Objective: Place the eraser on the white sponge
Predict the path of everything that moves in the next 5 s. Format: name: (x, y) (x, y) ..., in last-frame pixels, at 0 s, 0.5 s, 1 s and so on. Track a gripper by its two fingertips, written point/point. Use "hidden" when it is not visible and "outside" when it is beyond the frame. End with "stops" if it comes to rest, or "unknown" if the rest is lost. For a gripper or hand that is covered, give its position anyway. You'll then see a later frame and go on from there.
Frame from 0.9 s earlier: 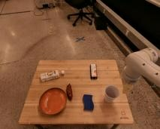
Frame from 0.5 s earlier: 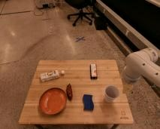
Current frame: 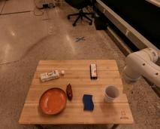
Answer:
robot's right gripper: (123, 92)/(119, 77) (123, 92)/(119, 77) (123, 92)/(119, 77) (120, 89)/(116, 75) (113, 78)/(107, 65) (106, 71)/(97, 61) (100, 69)/(90, 61) (99, 67)/(89, 61) (100, 69)/(90, 64) (99, 70)/(89, 65) (98, 71)/(88, 66)

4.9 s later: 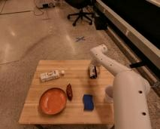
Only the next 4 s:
black and white eraser: (93, 71) (92, 74) (93, 79) (94, 83) (95, 88) (92, 93) (90, 98) (88, 99) (89, 98)
robot's right gripper: (98, 71)/(88, 66) (95, 71)/(90, 68) (93, 70)/(93, 69) (96, 74)/(95, 73) (96, 82)/(95, 82) (92, 89)/(91, 88) (93, 92)/(87, 90) (96, 94)/(82, 89) (98, 93)/(82, 88)

